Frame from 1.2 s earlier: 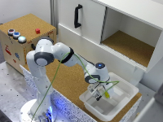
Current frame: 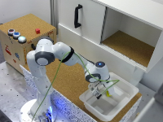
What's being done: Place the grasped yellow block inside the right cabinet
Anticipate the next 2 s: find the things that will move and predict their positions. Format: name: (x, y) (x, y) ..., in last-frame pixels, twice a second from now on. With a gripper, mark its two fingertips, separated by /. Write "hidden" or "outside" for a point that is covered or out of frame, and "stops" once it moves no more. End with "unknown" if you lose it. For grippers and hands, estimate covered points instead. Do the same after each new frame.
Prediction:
yellow block: (108, 93) (112, 78) (117, 61) (120, 56) (122, 51)
gripper: (110, 91)/(108, 89) (113, 76)/(112, 74) (116, 62)/(115, 59) (118, 51)/(116, 49) (123, 50)/(120, 48)

